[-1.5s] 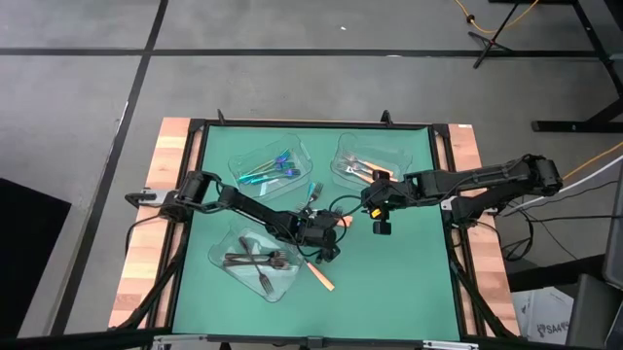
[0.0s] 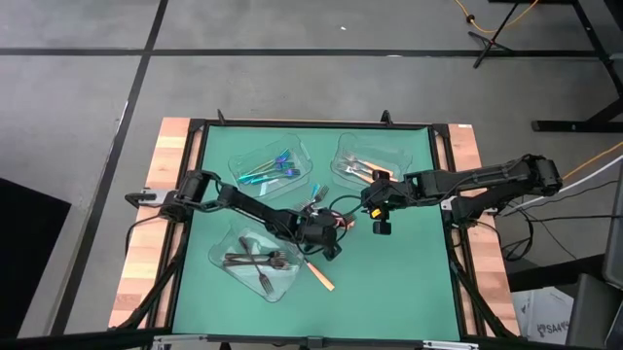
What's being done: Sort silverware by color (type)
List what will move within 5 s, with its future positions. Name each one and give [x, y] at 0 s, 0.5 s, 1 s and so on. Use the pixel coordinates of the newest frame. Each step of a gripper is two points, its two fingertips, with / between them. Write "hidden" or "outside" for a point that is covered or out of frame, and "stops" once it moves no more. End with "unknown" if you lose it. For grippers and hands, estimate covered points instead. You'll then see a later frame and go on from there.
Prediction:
dark metal fork: [332, 229] [333, 229] [333, 229] [334, 228] [333, 225] [317, 231] [278, 250] [263, 258] [264, 259] [261, 264] [257, 270]
robot's left gripper: [333, 231]/[334, 232] [333, 232]/[334, 234] [331, 233]/[333, 236] [333, 233]/[333, 234] [335, 232]/[335, 232] [322, 228]/[322, 229] [273, 243]/[273, 244] [248, 256]/[248, 257] stops
robot's right gripper: [362, 211]/[362, 202] [362, 211]/[362, 202] [362, 211]/[362, 202] [362, 211]/[362, 202] [370, 210]/[370, 201] [375, 206]/[375, 196] [358, 205]/[358, 196] [341, 211]/[341, 202] [331, 215]/[331, 206] [317, 222]/[317, 214] [309, 229]/[310, 221]

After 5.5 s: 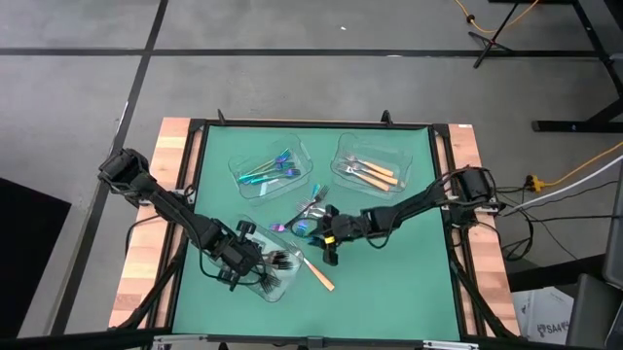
iridescent rainbow fork: [296, 233] [296, 233] [296, 233] [296, 233] [296, 233] [296, 233] [297, 233] [293, 231] [286, 225] [295, 213] [295, 211]
robot's left gripper: [252, 255]/[250, 260] [252, 255]/[250, 260] [252, 255]/[250, 260] [252, 255]/[250, 260] [252, 254]/[250, 259] [252, 255]/[250, 260] [259, 259]/[257, 265] [263, 262]/[262, 268] [255, 255]/[254, 261] [255, 251]/[254, 257] [256, 249]/[256, 255]
robot's right gripper: [309, 243]/[310, 235] [308, 242]/[309, 234] [308, 239]/[310, 231] [309, 240]/[311, 232] [309, 238]/[311, 234] [310, 237]/[311, 235] [309, 235]/[309, 233] [305, 234]/[305, 232] [295, 230]/[296, 228] [291, 216]/[291, 214] [290, 212]/[291, 210]

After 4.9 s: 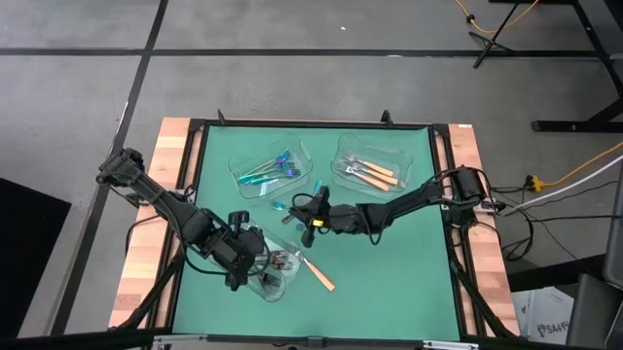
robot's right gripper: [290, 211]/[290, 209] [295, 204]/[296, 202] [296, 208]/[299, 201] [299, 211]/[302, 205] [302, 211]/[304, 204] [302, 218]/[304, 211] [298, 218]/[300, 211] [292, 213]/[294, 206] [292, 216]/[294, 209] [287, 216]/[289, 209] [285, 216]/[288, 210]

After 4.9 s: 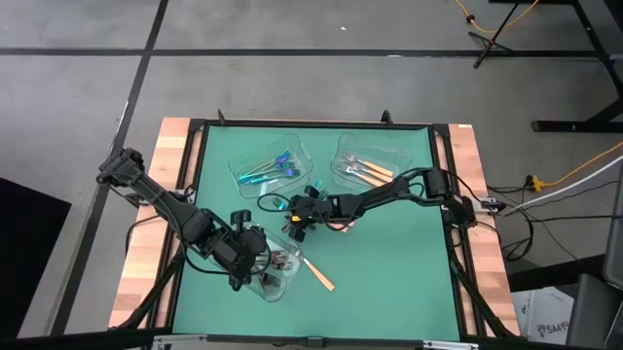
iridescent rainbow fork: [295, 215] [294, 216] [294, 215] [294, 215] [290, 206] [281, 189] [268, 167] [262, 157] stops
robot's left gripper: [260, 248]/[260, 254] [260, 248]/[260, 254] [260, 248]/[260, 254] [260, 247]/[260, 253] [254, 241]/[254, 247] [243, 212]/[244, 218] [243, 182]/[246, 187] [244, 156]/[248, 159] [254, 155]/[258, 157] [258, 150]/[262, 152] [259, 148]/[261, 149]
robot's right gripper: [286, 216]/[289, 210] [284, 212]/[287, 205] [289, 216]/[292, 210] [291, 213]/[291, 213] [291, 210]/[291, 210] [283, 182]/[283, 182] [269, 166]/[269, 166] [264, 154]/[264, 154] stops

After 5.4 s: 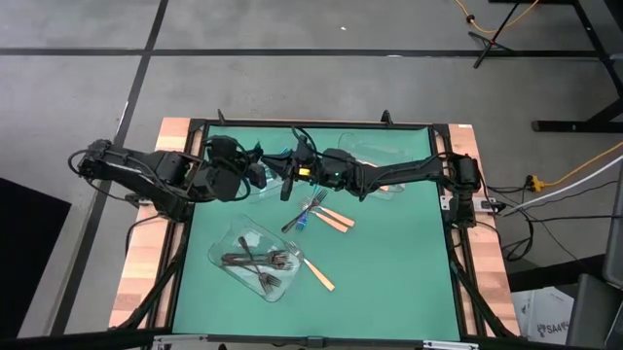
iridescent rainbow fork: [261, 156] [259, 156] hidden [263, 159] [268, 163] [269, 166] [270, 167] stops
robot's left gripper: [260, 149]/[261, 149] [259, 148]/[259, 148] [265, 152]/[265, 152] [271, 144]/[271, 144] [279, 160]/[279, 160] [277, 161]/[278, 161] [284, 158]/[284, 159] [284, 159]/[284, 160] [276, 167]/[277, 168] [275, 164]/[277, 168] [283, 159]/[285, 163]
robot's right gripper: [263, 157]/[263, 157] [262, 160]/[264, 155] [289, 177]/[291, 170] [319, 210]/[320, 202] [333, 227]/[333, 219] [335, 229]/[335, 221] [335, 229]/[335, 222] [335, 229]/[335, 222] [335, 229]/[335, 222] [335, 229]/[335, 221] [331, 236]/[332, 229]

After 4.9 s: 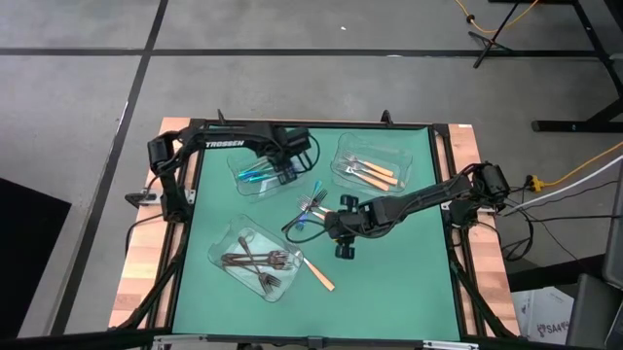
robot's left gripper: [281, 160]/[283, 164] [287, 153]/[288, 158] [293, 184]/[295, 190] [292, 207]/[293, 212] [288, 227]/[289, 233] [284, 240]/[285, 246] stops
robot's right gripper: [333, 233]/[334, 225] [323, 255]/[324, 248] [309, 273]/[310, 265] [310, 268]/[311, 260] [310, 263]/[312, 256] [309, 263]/[311, 256] [308, 266]/[310, 259] [311, 268]/[313, 261] [310, 269]/[313, 262] [310, 271]/[313, 264] [312, 264]/[315, 257]

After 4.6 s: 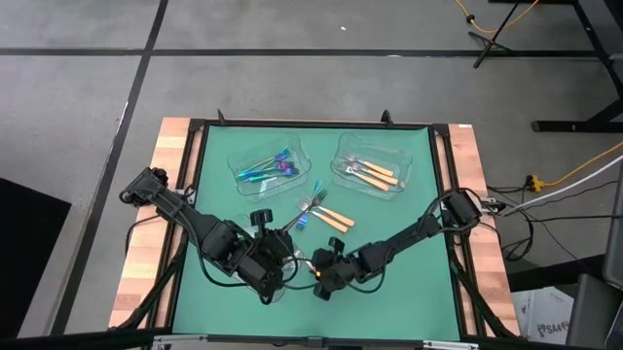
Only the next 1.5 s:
robot's right gripper: [310, 270]/[313, 263] [313, 262]/[316, 255] [316, 256]/[317, 255] [317, 256]/[317, 255]

